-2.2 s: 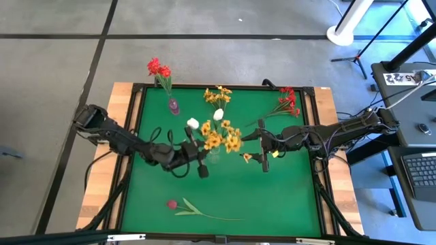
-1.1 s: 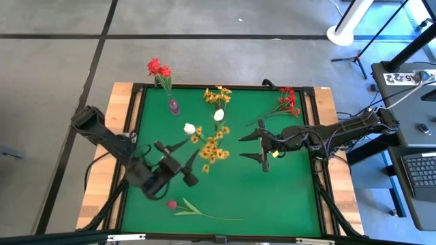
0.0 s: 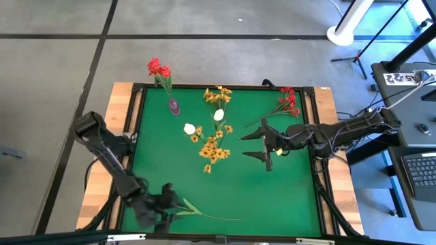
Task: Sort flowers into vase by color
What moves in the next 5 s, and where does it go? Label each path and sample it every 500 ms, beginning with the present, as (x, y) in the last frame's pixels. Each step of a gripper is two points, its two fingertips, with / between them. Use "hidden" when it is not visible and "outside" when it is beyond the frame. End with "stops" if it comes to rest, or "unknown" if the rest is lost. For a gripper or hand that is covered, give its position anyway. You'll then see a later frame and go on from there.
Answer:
dark red tulip: (195, 210) (194, 209) (193, 204) (193, 199) (186, 182) (184, 136) (187, 127) (187, 126) (187, 118) (190, 106) (191, 88)
robot's left gripper: (183, 207)/(182, 219) (182, 203)/(182, 213) (182, 201)/(182, 201) (177, 201)/(177, 201) (176, 185)/(176, 185) (183, 135)/(183, 135) (184, 132)/(184, 132) (183, 130)/(183, 130) (182, 118)/(184, 122) (178, 102)/(184, 114) (158, 104)/(164, 117)
robot's right gripper: (242, 153)/(242, 139) (242, 152)/(242, 139) (242, 152)/(242, 139) (249, 160)/(245, 145) (248, 162)/(245, 145) (231, 134)/(234, 119) (220, 113)/(222, 102) (220, 114)/(220, 114) (222, 115)/(222, 115) (222, 107)/(222, 107) (225, 94)/(225, 94)

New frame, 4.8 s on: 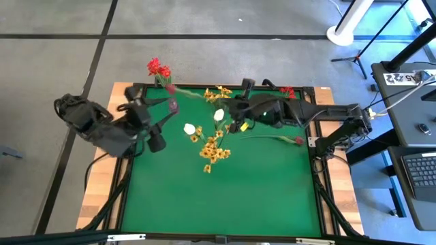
dark red tulip: (193, 95) (188, 83) (185, 86) (184, 92) (181, 95) (178, 97) (177, 96) (173, 95) (165, 92) (159, 88) (162, 86)
robot's left gripper: (167, 100)/(174, 112) (158, 114)/(164, 126) (175, 138)/(178, 150) (180, 114)/(181, 127) (195, 102)/(196, 116) (198, 95)/(198, 108) (197, 92)/(198, 99) (199, 96)/(199, 96) (178, 87)/(178, 87) (167, 87)/(167, 87) (171, 92)/(171, 92)
robot's right gripper: (222, 99)/(222, 99) (223, 94)/(223, 94) (220, 94)/(220, 94) (220, 98)/(220, 98) (219, 98)/(219, 98) (212, 102)/(212, 102) (210, 105)/(210, 105) (212, 107)/(211, 103) (231, 95)/(233, 80) (244, 98)/(247, 86) (245, 103)/(247, 94)

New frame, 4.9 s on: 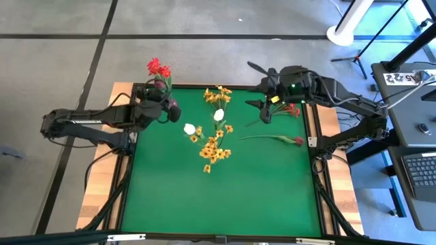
dark red tulip: (162, 86) (162, 86) (162, 85) (161, 85) (164, 92) (166, 99) (174, 107) stops
robot's left gripper: (170, 91)/(170, 91) (170, 90)/(170, 90) (173, 90)/(173, 90) (168, 91)/(170, 92) (161, 92)/(169, 97) (149, 100)/(158, 104) (152, 117)/(160, 123) (166, 125)/(169, 134) (169, 144)/(169, 157) stops
robot's right gripper: (246, 102)/(248, 92) (252, 105)/(254, 96) (262, 117)/(265, 110) (263, 115)/(265, 108) (263, 115)/(265, 108) (263, 115)/(265, 108) (263, 117)/(266, 110) (267, 124)/(270, 118) (280, 140)/(283, 134) (281, 140)/(284, 134) (278, 146)/(281, 141)

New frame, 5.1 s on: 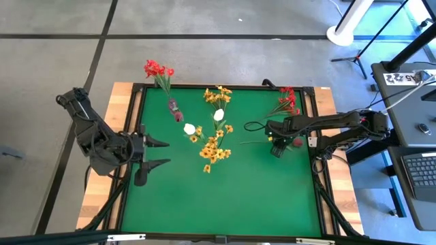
dark red tulip: (280, 143) (279, 142) (279, 142) (278, 143) (278, 138) (275, 118) (267, 97) (249, 83) (223, 81) (215, 81) (212, 84)
robot's left gripper: (169, 147)/(170, 160) (169, 147)/(170, 160) (169, 147)/(170, 160) (169, 147)/(170, 160) (169, 146)/(170, 160) (167, 133)/(170, 146) (169, 99)/(174, 113) (180, 84)/(186, 96) (185, 80)/(188, 88) (202, 86)/(203, 93) (205, 89)/(205, 95)
robot's right gripper: (277, 146)/(279, 143) (280, 136)/(280, 136) (271, 144)/(272, 141) (280, 147)/(282, 141) (282, 137)/(282, 137) (278, 114)/(278, 114) (270, 97)/(270, 97) (255, 81)/(255, 81) (228, 80)/(228, 80) (220, 81)/(220, 81) (216, 85)/(216, 85)

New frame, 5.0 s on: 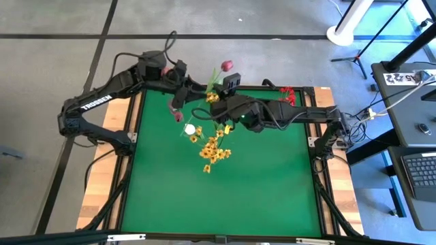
dark red tulip: (212, 84) (211, 82) (212, 81) (210, 75) (166, 54) (157, 59) (161, 72) (163, 76) (164, 76) (166, 77) (169, 79)
robot's left gripper: (205, 89)/(205, 95) (208, 91)/(208, 97) (208, 91)/(208, 93) (207, 90)/(207, 90) (167, 67)/(167, 67) (164, 80)/(164, 80) (168, 87)/(168, 87) (169, 84)/(169, 84) (172, 83)/(172, 83) (172, 83)/(173, 83) (168, 87)/(174, 89)
robot's right gripper: (216, 85)/(216, 85) (216, 85)/(216, 85) (216, 85)/(216, 85) (217, 91)/(218, 86) (226, 104)/(231, 91) (240, 113)/(242, 100) (247, 114)/(249, 102) (245, 120)/(247, 109) stops

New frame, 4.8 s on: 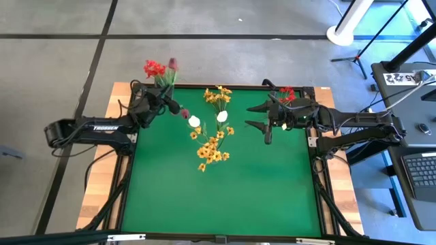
red flower bunch: (282, 106) (282, 106) (282, 106) (282, 106) (282, 106) (282, 105) (273, 98) (270, 86) (276, 66) (264, 57) (248, 51)
robot's left gripper: (171, 84)/(174, 86) (164, 90)/(172, 94) (160, 91)/(168, 96) (163, 94)/(169, 101) (166, 99)/(171, 107) (166, 99)/(171, 107) (168, 100)/(172, 108) (169, 101)/(173, 109) (171, 103)/(169, 112) (187, 105)/(183, 115) (210, 93)/(210, 102)
robot's right gripper: (245, 121)/(247, 110) (245, 121)/(247, 110) (249, 120)/(252, 110) (267, 111)/(275, 107) (269, 110)/(276, 112) (271, 111)/(277, 113) (272, 108)/(273, 108) (263, 100)/(263, 100) (270, 81)/(270, 81) (263, 70)/(263, 70) (237, 77)/(237, 77)

